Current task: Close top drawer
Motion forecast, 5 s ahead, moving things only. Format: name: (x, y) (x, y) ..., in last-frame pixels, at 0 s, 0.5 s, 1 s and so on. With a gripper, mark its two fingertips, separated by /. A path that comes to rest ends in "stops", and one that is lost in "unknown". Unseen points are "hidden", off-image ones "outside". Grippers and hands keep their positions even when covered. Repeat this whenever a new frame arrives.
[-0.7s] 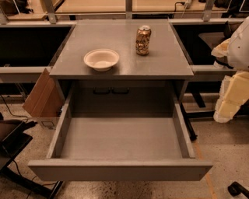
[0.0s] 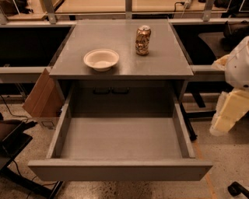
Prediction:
gray top drawer: (121, 131) (121, 131) (121, 131) (121, 131) (121, 131) (121, 131) (121, 131) (121, 125) (121, 120) (121, 111) (122, 93)
robot gripper with yellow fingers: (212, 66)/(215, 133) (209, 117)/(205, 155) (198, 163)/(194, 180) (188, 194)/(187, 197) outside outside outside (140, 180)/(140, 183) (138, 171)/(137, 174) (134, 157)/(134, 160) (134, 141)/(133, 143)

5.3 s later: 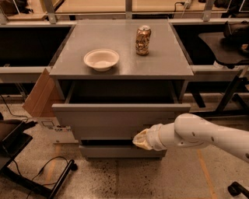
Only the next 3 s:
gray top drawer: (122, 93) (122, 91) (122, 84) stops
robot gripper with yellow fingers: (134, 139)/(133, 142) (139, 126)/(138, 129) (147, 112)/(146, 115) (147, 113)/(146, 116) (146, 125)/(145, 128) (156, 133)/(155, 136) (181, 127)/(179, 130)

